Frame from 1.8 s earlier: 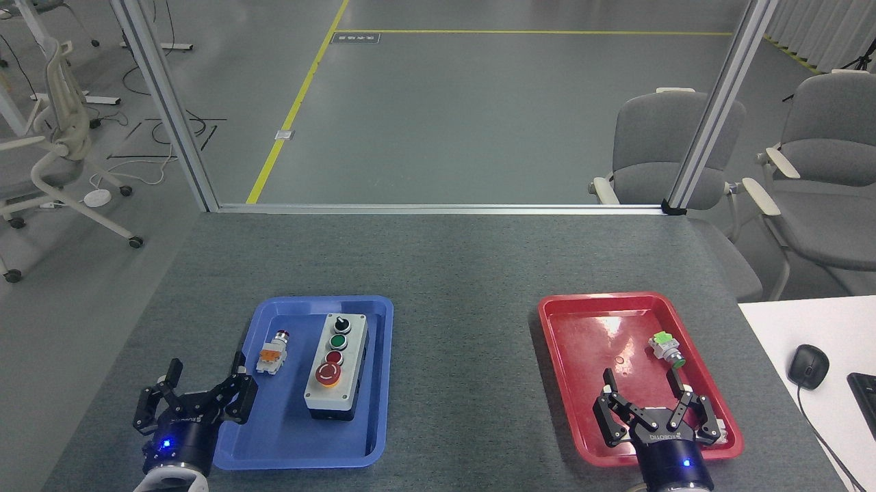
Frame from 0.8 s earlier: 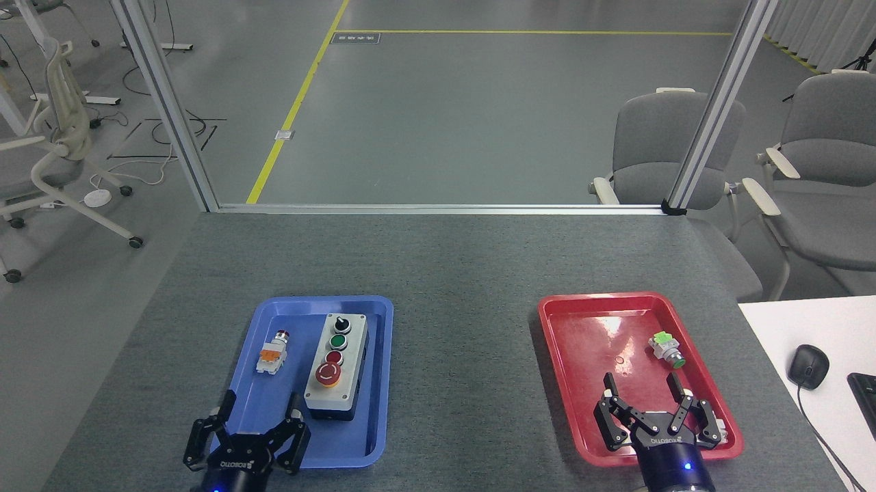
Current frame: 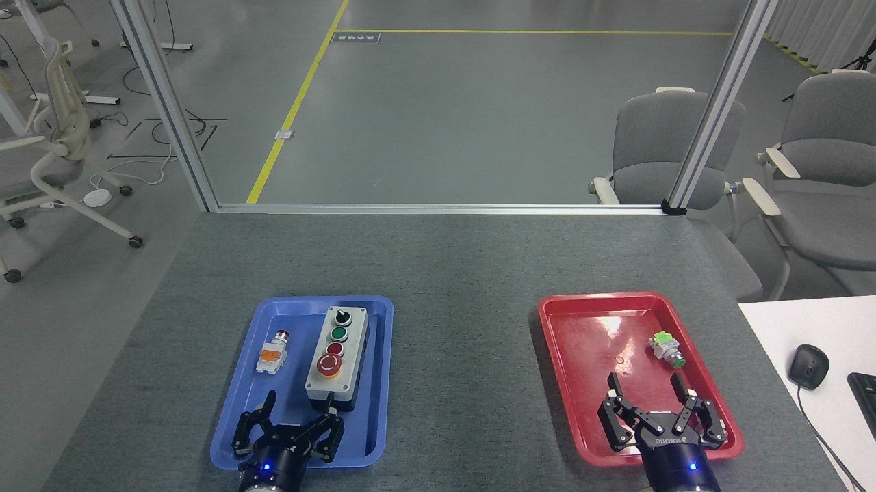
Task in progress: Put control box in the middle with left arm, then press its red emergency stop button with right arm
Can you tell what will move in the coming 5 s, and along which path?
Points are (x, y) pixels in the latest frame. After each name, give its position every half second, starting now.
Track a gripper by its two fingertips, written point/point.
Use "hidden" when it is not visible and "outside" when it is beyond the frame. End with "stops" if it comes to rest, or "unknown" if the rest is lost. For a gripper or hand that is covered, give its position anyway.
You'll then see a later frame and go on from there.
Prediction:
grey control box with buttons: (338, 358) (338, 358) (338, 358) (338, 357) (337, 356) (336, 355) (336, 355) (341, 355) (344, 353) (335, 333) (361, 316)
robot's left gripper: (272, 392)/(325, 393) (282, 397)/(335, 402) (313, 392)/(365, 398) (313, 378)/(364, 384) (313, 371)/(364, 375) (293, 371)/(344, 375) (287, 367)/(339, 371) (315, 375)/(365, 381) (322, 364)/(361, 368) (339, 358)/(339, 358) (342, 316)/(342, 316)

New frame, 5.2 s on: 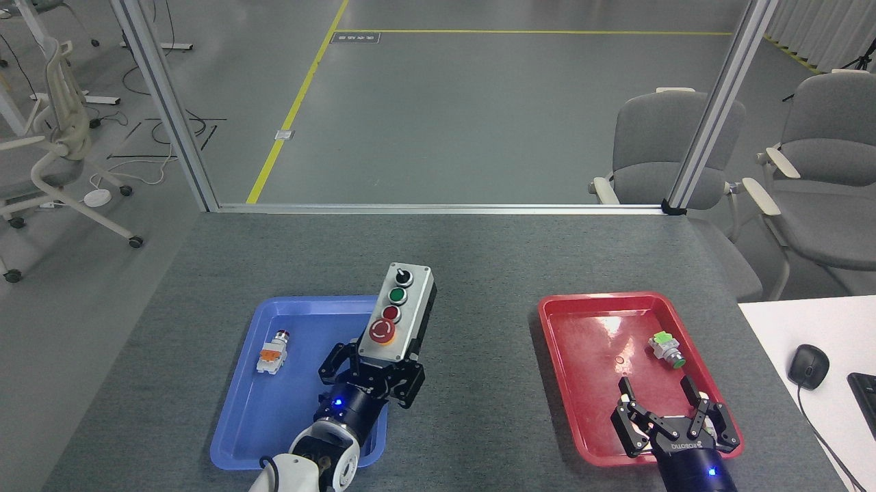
grey control box with buttons: (398, 317) (454, 354) (476, 371) (479, 373) (475, 374) (475, 377) (456, 379) stops
robot's left gripper: (393, 329)/(393, 329) (452, 365)/(452, 365) (470, 382)/(470, 382) (461, 379)/(487, 393) (447, 375)/(490, 397) (448, 381)/(495, 406) (381, 383)/(427, 408) (250, 336)/(303, 343) (216, 309)/(271, 299) stops
robot's right gripper: (680, 375)/(623, 378) (679, 375)/(623, 378) (678, 376)/(621, 379) (675, 377)/(619, 381) (675, 377)/(619, 380) (676, 378)/(620, 381) (674, 377)/(618, 380) (671, 377)/(615, 380) (655, 375)/(604, 380) (596, 361)/(575, 364) (492, 344)/(492, 344)

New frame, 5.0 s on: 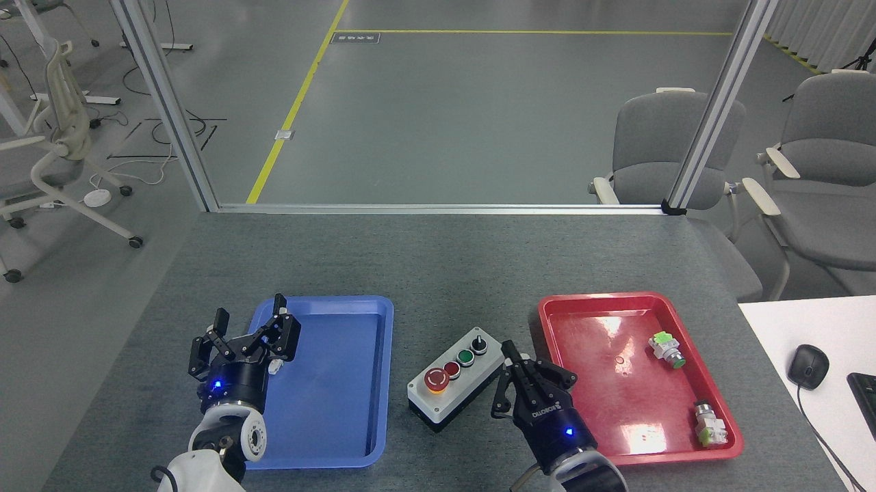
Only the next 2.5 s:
robot's left gripper: (221, 311)/(273, 296) (220, 312)/(272, 297) (220, 316)/(273, 302) (221, 344)/(274, 330) stops
robot's right gripper: (501, 344)/(501, 344) (436, 362)/(436, 362) (426, 376)/(426, 376) (454, 350)/(429, 359) (614, 350)/(559, 355) (699, 359)/(639, 357)

